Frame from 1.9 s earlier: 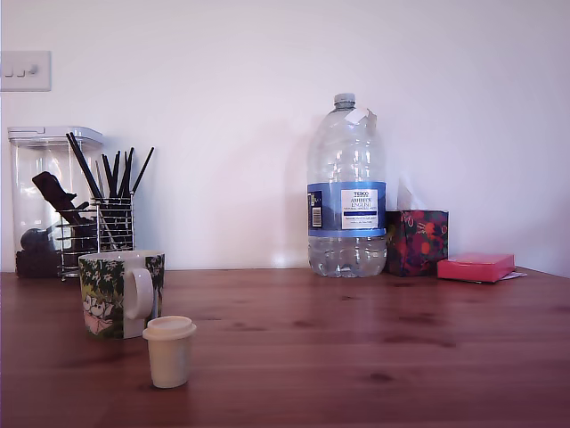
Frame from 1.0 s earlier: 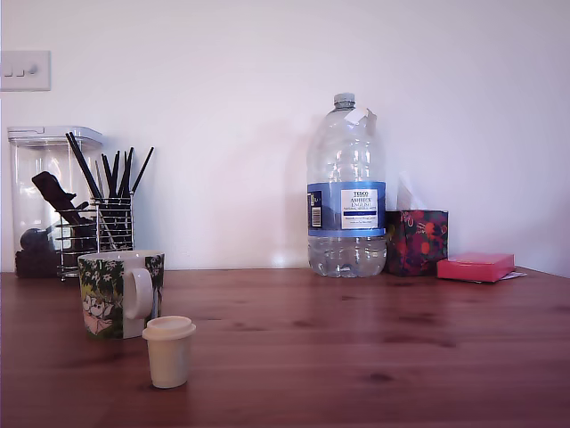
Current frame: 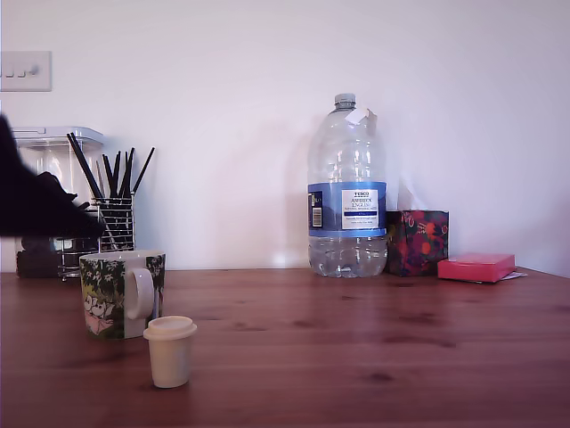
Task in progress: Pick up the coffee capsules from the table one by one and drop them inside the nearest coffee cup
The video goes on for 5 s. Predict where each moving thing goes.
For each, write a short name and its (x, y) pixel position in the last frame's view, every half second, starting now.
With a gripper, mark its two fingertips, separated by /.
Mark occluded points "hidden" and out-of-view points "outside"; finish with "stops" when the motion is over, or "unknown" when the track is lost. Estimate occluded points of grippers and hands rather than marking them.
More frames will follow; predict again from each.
white coffee capsule: (169, 351) (169, 351) (169, 351) (169, 351) (169, 351) (189, 324) (213, 290) (227, 219) (176, 190) (110, 220) (110, 238)
black robot gripper: (102, 229)/(95, 229) (80, 292)/(74, 289) (125, 309)/(112, 304) (168, 336)/(154, 325) (211, 362)/(195, 346) (236, 340)/(219, 327) (255, 305)/(239, 297) (265, 233)/(249, 230) (212, 205)/(200, 204) (145, 235)/(135, 234) (145, 228)/(131, 225)

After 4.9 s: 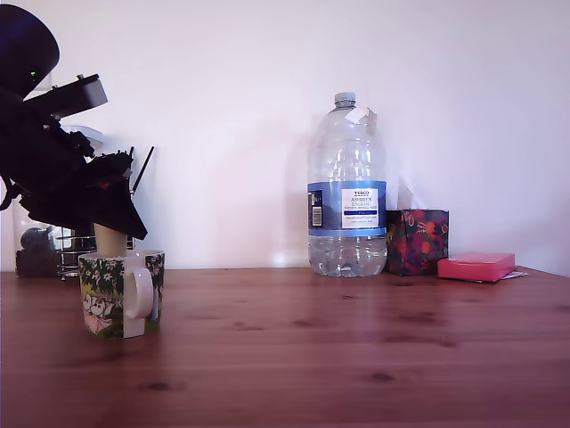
blue coffee capsule: hidden hidden (405, 376) (347, 318) (257, 321) (221, 344) (309, 356) (374, 354) (368, 329) (346, 315) (269, 312)
black robot gripper: (146, 235)/(133, 233) (140, 196)/(124, 196) (145, 165)/(131, 165) (177, 149)/(169, 149) (191, 182)/(182, 181) (173, 243)/(156, 242) (179, 253)/(151, 256) (186, 262)/(149, 267) (220, 227)/(188, 229) (248, 222)/(221, 221) (291, 270)/(248, 274)

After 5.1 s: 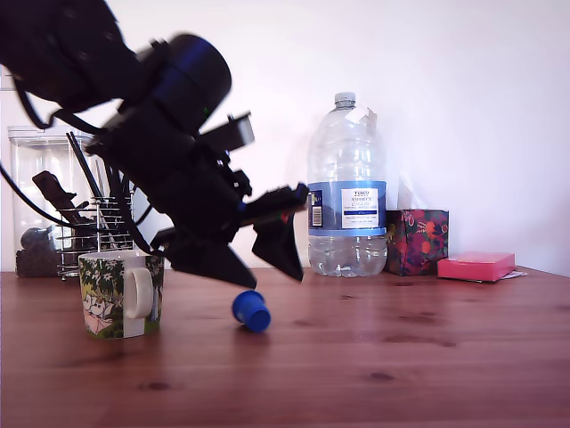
blue coffee capsule: (251, 311) (248, 310) (247, 309) (247, 309) (247, 309) (247, 309) (247, 309) (247, 309) (260, 314) (291, 326) (307, 331)
black robot gripper: (301, 280)/(255, 285) (289, 296)/(242, 303) (281, 300)/(235, 307) (281, 287)/(235, 293) (278, 262)/(246, 267) (272, 228)/(266, 228) (259, 257)/(253, 257) (246, 286)/(241, 285) (252, 304)/(247, 302) (281, 314)/(275, 312) (298, 314)/(292, 312)

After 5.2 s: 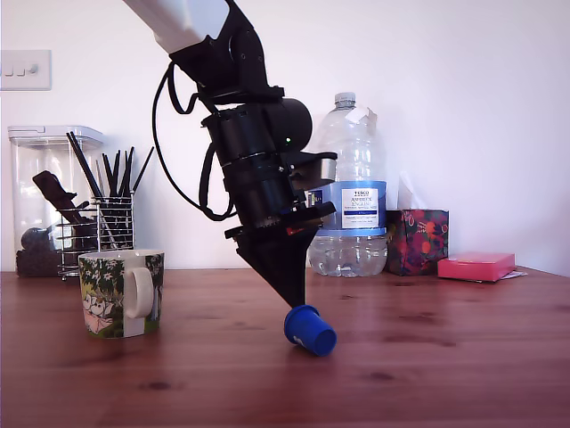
blue coffee capsule: (309, 331) (302, 332) (294, 334) (279, 340) (272, 342) (273, 342) (273, 342) (273, 342) (273, 336) (286, 303) (252, 232)
black robot gripper: (302, 311)/(297, 309) (309, 212)/(303, 214) (287, 210)/(279, 211) (268, 248)/(251, 251) (271, 278)/(245, 278) (289, 296)/(245, 293) (302, 320)/(243, 314) (307, 348)/(242, 340) (301, 346)/(259, 341) (310, 313)/(276, 308) (271, 240)/(242, 236)

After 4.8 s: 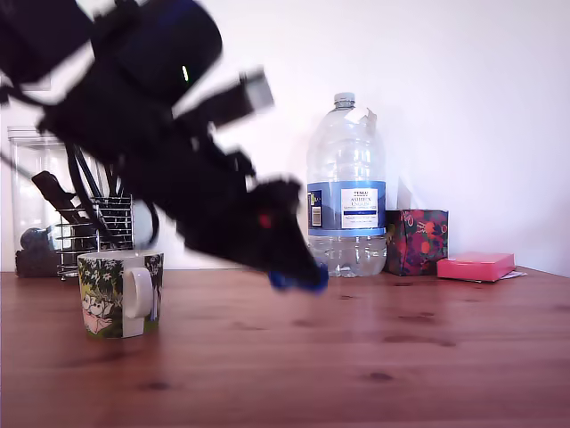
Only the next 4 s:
blue coffee capsule: (297, 271) (207, 193) (143, 207) (109, 238) (114, 239) (117, 248) (117, 263) (118, 267) (119, 267)
black robot gripper: (319, 281)/(289, 276) (223, 199)/(196, 196) (161, 211)/(129, 210) (130, 241)/(94, 238) (135, 242)/(99, 240) (139, 244)/(100, 243) (140, 246)/(97, 248) (120, 202)/(96, 205) (106, 171)/(95, 174)

